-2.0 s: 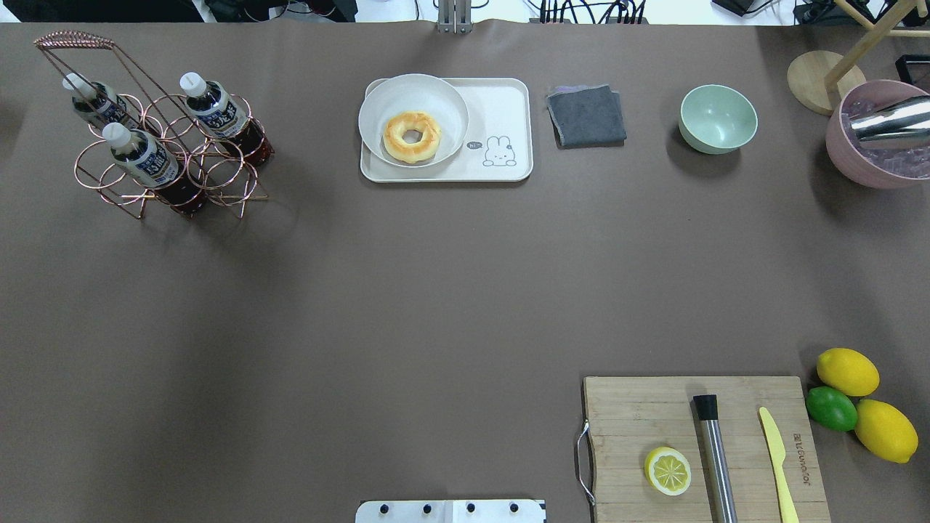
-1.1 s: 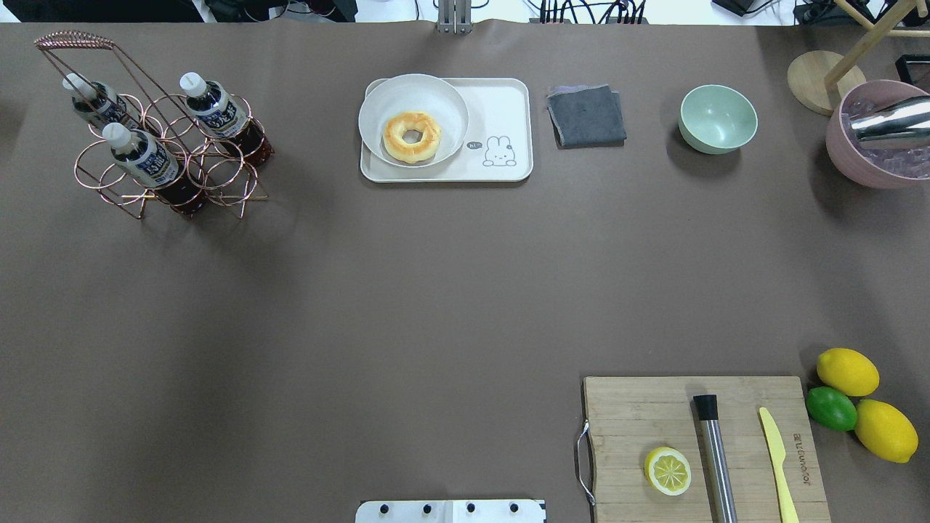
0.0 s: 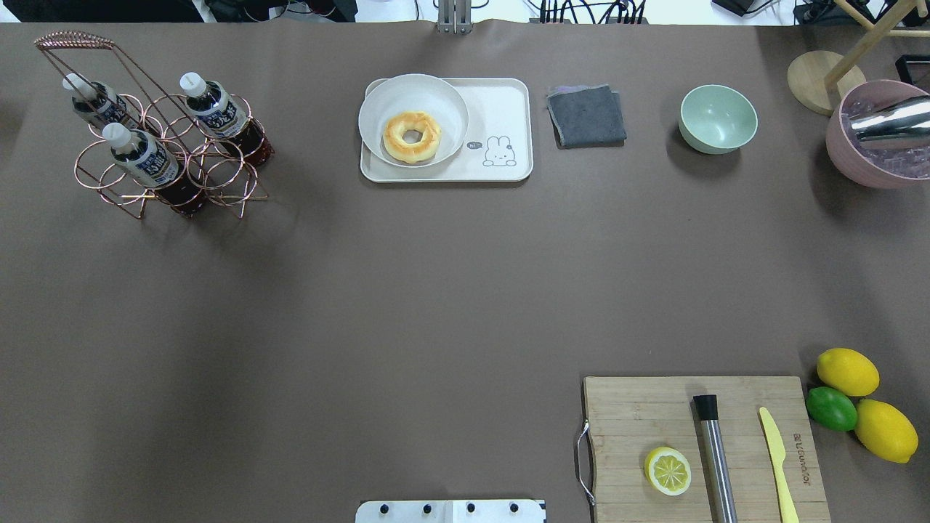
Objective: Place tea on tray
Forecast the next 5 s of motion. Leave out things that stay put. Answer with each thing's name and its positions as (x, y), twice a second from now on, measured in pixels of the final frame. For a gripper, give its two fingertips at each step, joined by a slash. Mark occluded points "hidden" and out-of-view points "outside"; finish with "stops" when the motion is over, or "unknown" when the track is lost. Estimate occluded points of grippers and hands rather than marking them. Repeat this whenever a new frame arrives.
robot's left gripper: outside outside outside outside/(57, 170) (69, 143)/(130, 151) (95, 151)/(145, 158) (102, 150)/(142, 156) (104, 144)/(144, 150) (100, 137)/(135, 143) (107, 133)/(128, 136) (77, 94)/(102, 97)

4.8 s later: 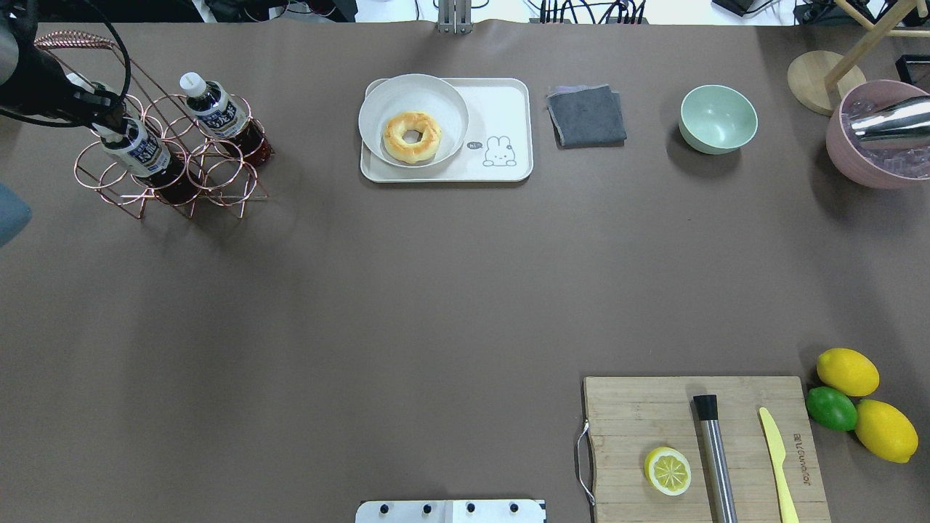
tea bottle with white cap: (145, 157) (195, 183) (244, 209) (306, 247) (395, 310) (432, 337) (439, 346) stops
robot's left gripper: (87, 110)/(110, 113) (58, 82)/(85, 85) (130, 129)/(158, 128) (286, 226)/(313, 222) (382, 293)/(408, 290) (407, 313)/(433, 310) (414, 325)/(439, 322) (414, 328)/(441, 325) (386, 306)/(444, 301) (253, 209)/(322, 207) (92, 159)/(160, 167)
robot's right gripper: outside outside outside outside outside outside outside outside (871, 175)/(918, 164) (764, 167)/(819, 164) (593, 204)/(658, 209)

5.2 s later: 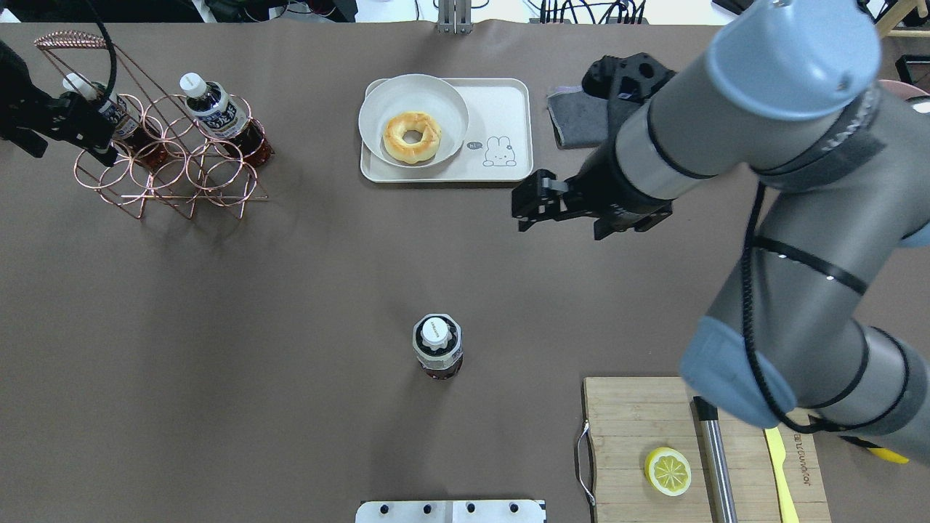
tea bottle with white cap: (439, 346) (439, 346) (439, 346) (439, 346) (439, 346) (438, 348) (475, 249) (492, 159) (511, 103) (509, 97) (507, 94)
robot's left gripper: (42, 151)/(108, 161) (23, 145)/(89, 155) (25, 148)/(91, 158) (20, 153)/(87, 163) (9, 162)/(77, 172) (4, 165)/(72, 174) outside/(13, 187) outside outside stops
robot's right gripper: (516, 227)/(586, 234) (406, 274)/(480, 280) (390, 306)/(459, 308) (400, 326)/(459, 326) (416, 334)/(449, 334) (421, 317)/(448, 317) (476, 185)/(501, 183) (484, 88)/(506, 86) (503, 72)/(524, 69) (496, 68)/(517, 65) (490, 65)/(513, 63)

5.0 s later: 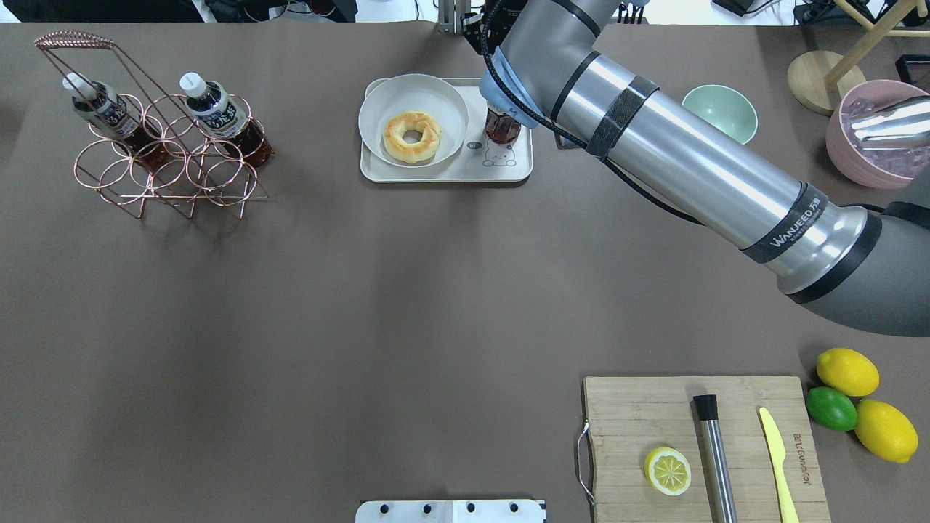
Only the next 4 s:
robot's right gripper: (491, 66)/(513, 63) (505, 54)/(563, 50) (680, 73)/(742, 61) (923, 124)/outside outside outside stops

